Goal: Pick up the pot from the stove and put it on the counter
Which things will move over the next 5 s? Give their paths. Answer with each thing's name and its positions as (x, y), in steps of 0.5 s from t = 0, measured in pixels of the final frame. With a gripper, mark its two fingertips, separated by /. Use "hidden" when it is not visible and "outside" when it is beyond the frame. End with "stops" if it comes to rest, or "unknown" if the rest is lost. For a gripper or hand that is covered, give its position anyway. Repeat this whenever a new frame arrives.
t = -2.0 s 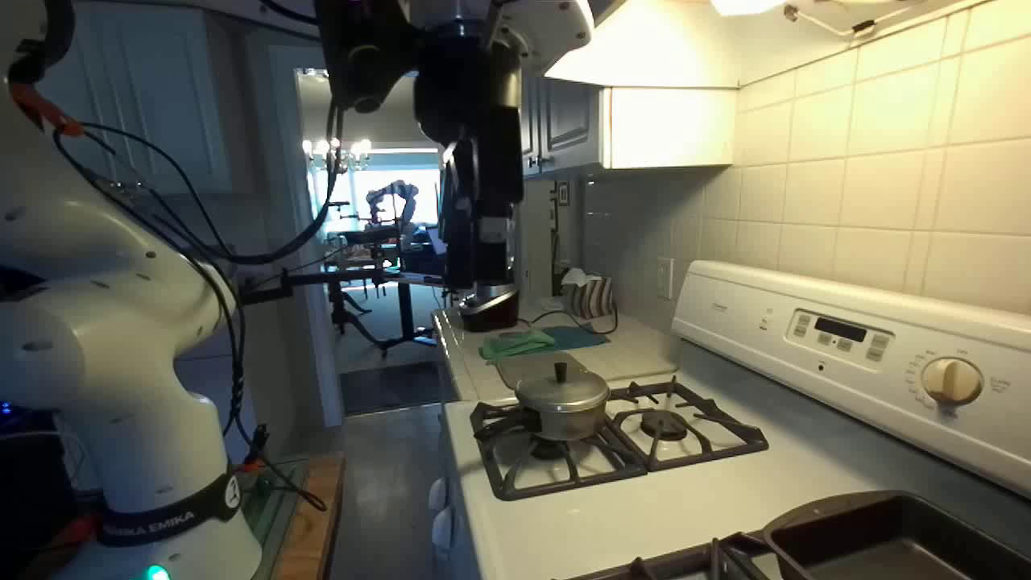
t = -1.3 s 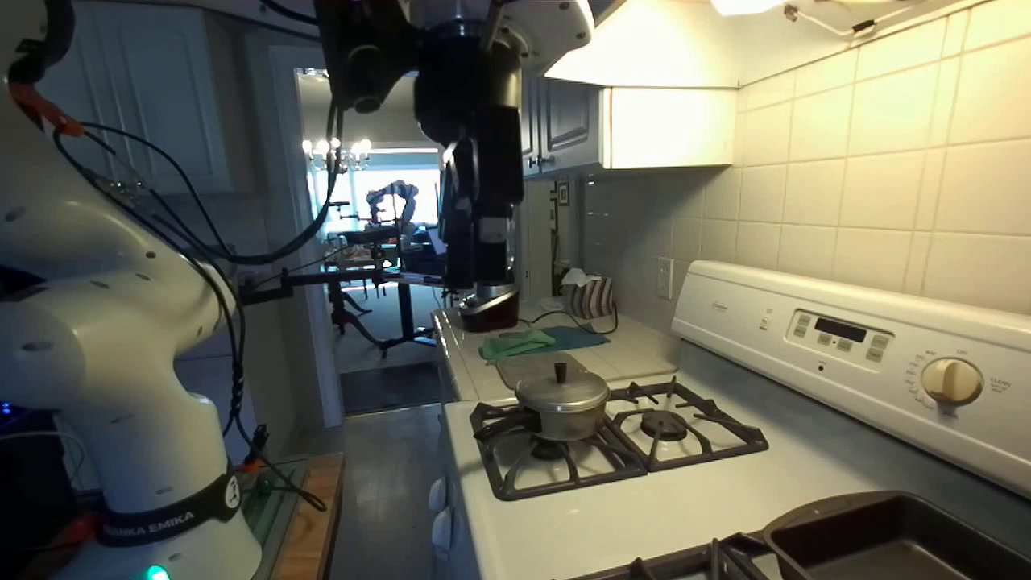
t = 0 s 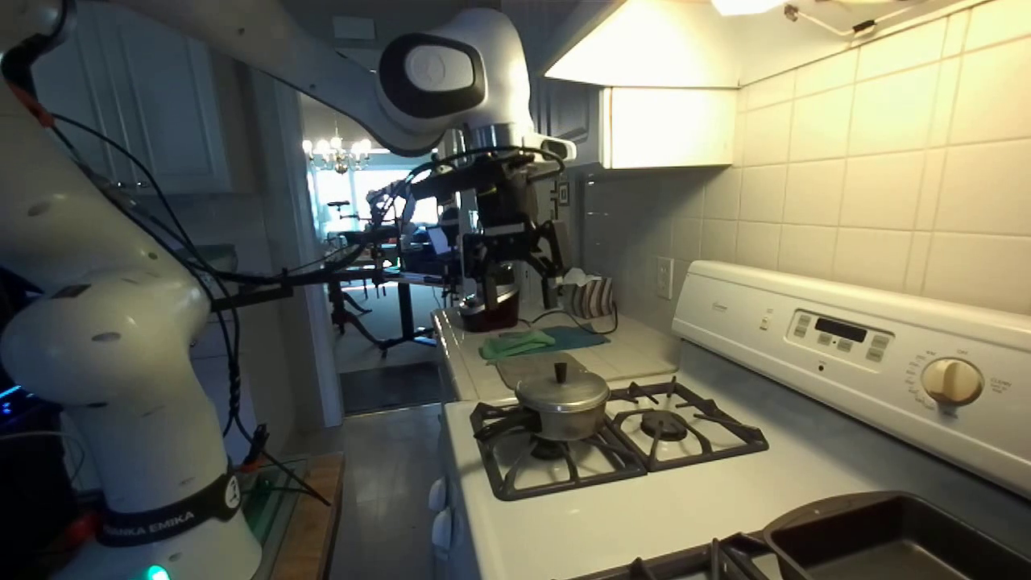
gripper: (551, 308)/(497, 310) (550, 321)/(495, 320) (549, 326)/(495, 324) (559, 337)/(509, 333) (563, 333)/(517, 331) (556, 356)/(512, 349) (551, 388)/(507, 377) (537, 407)/(495, 392) (533, 416)/(492, 399) (538, 413)/(498, 397) (540, 412)/(499, 396)

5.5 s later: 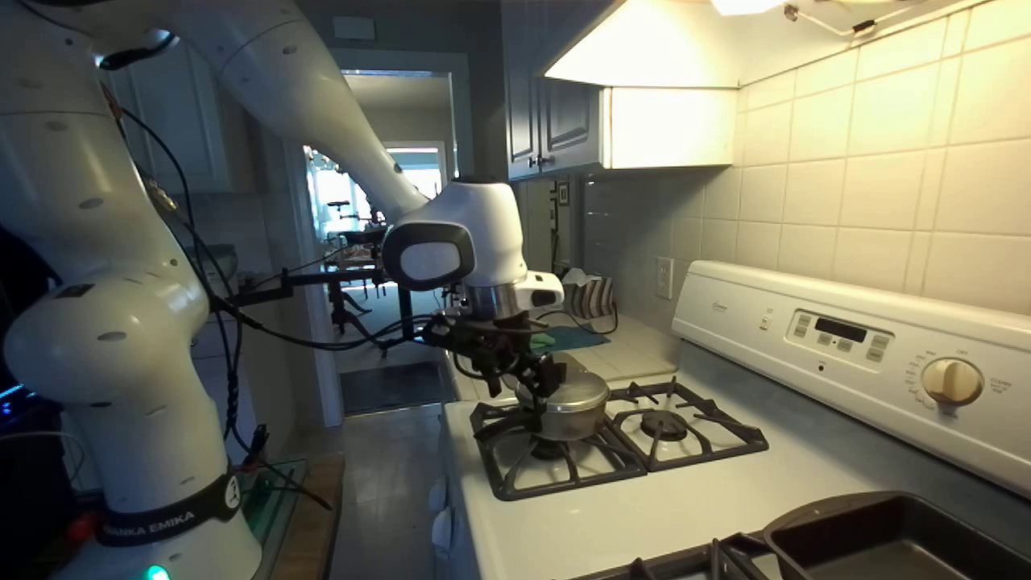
gripper: (540, 412)/(499, 395) (540, 412)/(498, 395) (539, 419)/(495, 401) (537, 423)/(495, 403) (544, 426)/(500, 406) (549, 429)/(504, 409) (553, 431)/(509, 409) (552, 429)/(508, 407) (548, 438)/(505, 415) (538, 439)/(514, 425) (535, 438)/(517, 429)

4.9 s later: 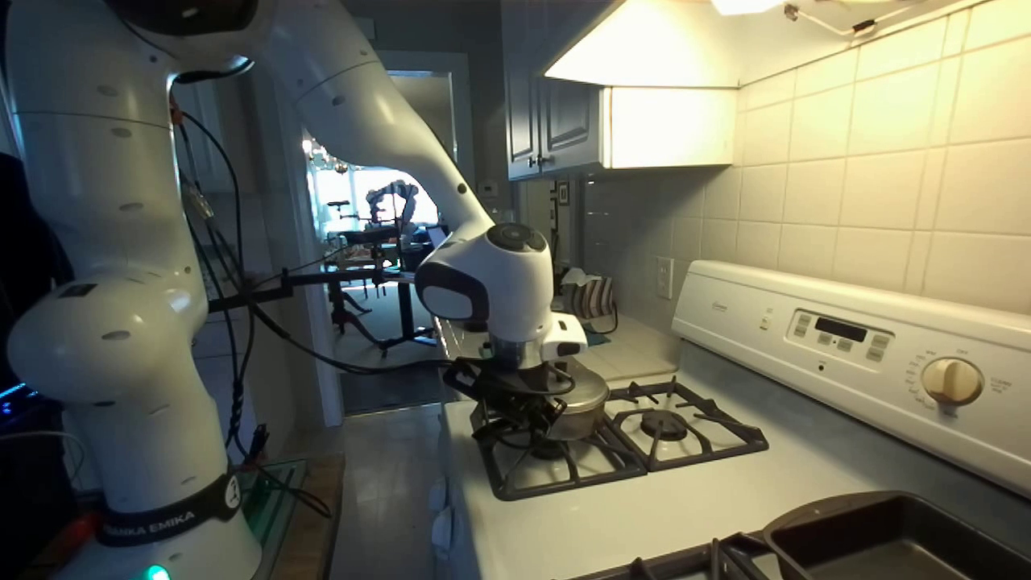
silver pot with lid: (556, 404) (558, 402) (561, 400) (566, 393) (567, 387) (565, 382) (562, 377) (560, 372) (559, 368) (556, 365) (549, 358)
gripper: (535, 438)/(517, 429) (535, 438)/(518, 429) (544, 434)/(526, 426) (550, 424)/(532, 417) (555, 420)/(537, 413) (557, 416)/(538, 411) (557, 411)/(537, 407) (557, 407)/(538, 404) (556, 403)/(537, 399) (554, 403)/(536, 399) (557, 395)/(539, 392)

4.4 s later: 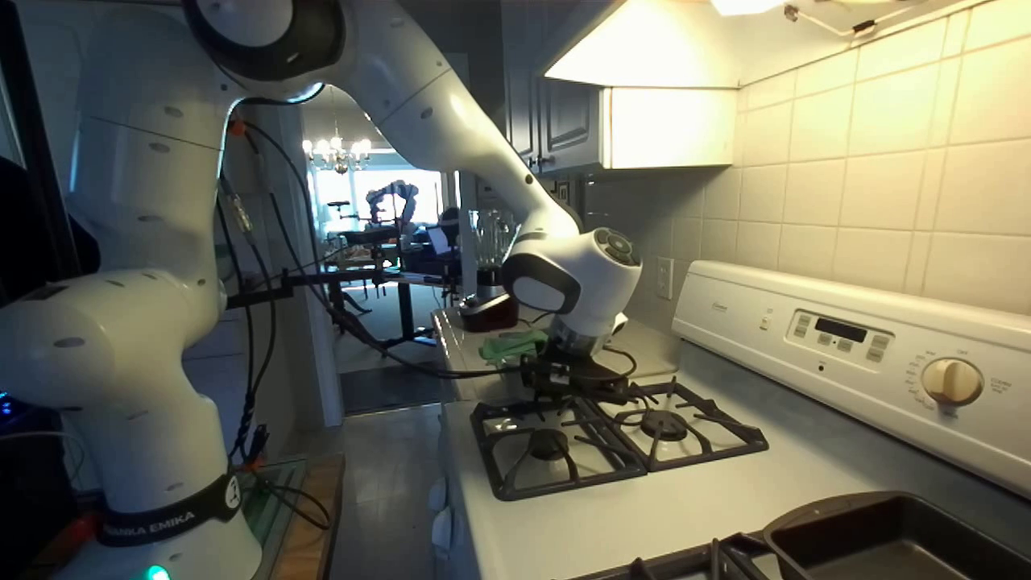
silver pot with lid: (557, 366) (551, 360) (544, 354) (534, 355) (528, 369) stops
gripper: (554, 403)/(535, 400) (556, 398)/(538, 394) (556, 384)/(539, 382) (552, 374)/(535, 373) (554, 366)/(538, 364) (571, 369)/(548, 368) (594, 373)/(554, 375) (583, 385)/(544, 388) (569, 390)/(531, 393) (564, 393)/(525, 394) (561, 396)/(526, 396)

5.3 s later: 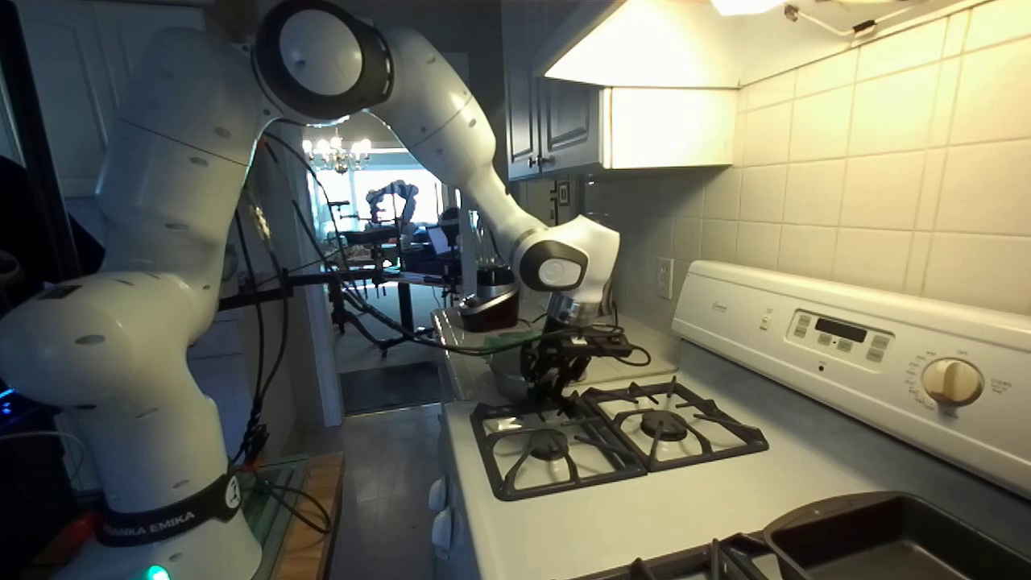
gripper: (556, 396)/(532, 396) (551, 396)/(540, 395) (552, 393)/(541, 392) (554, 383)/(543, 382) (551, 375)/(540, 374) (548, 379)/(538, 376) (549, 379)/(535, 376) (560, 378)/(527, 372) (567, 385)/(532, 382) (557, 391)/(532, 389) (550, 392)/(541, 391)

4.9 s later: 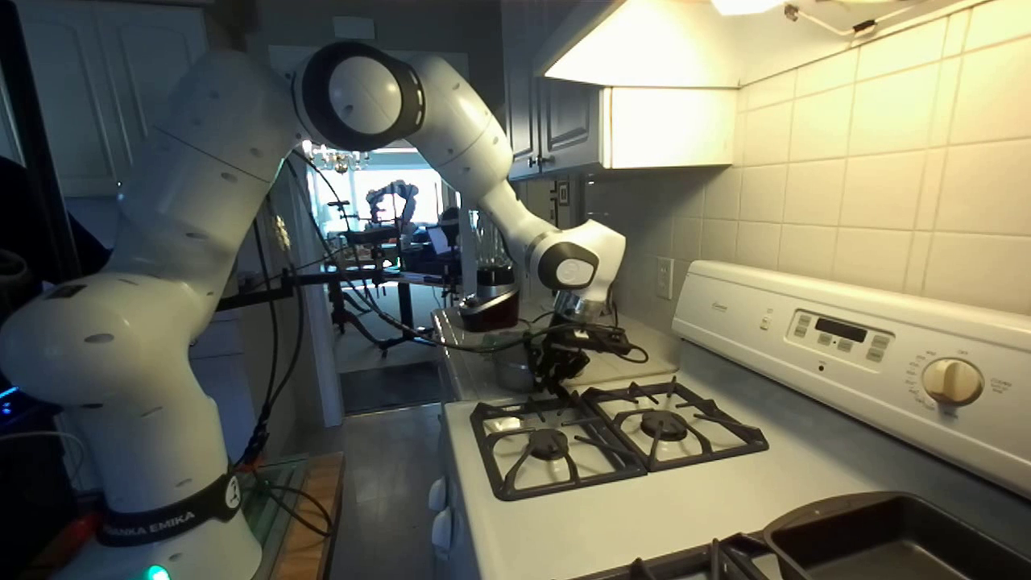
silver pot with lid: (530, 361) (531, 360) (533, 355) (527, 344) (525, 342) (522, 340) stops
gripper: (550, 393)/(540, 392) (551, 391)/(541, 390) (553, 381)/(543, 380) (550, 364)/(541, 363) (549, 360)/(540, 358) (549, 358)/(541, 356) (551, 352)/(543, 350) (547, 348)/(538, 345) (540, 347)/(533, 344) (547, 348)/(539, 346) (550, 351)/(543, 349)

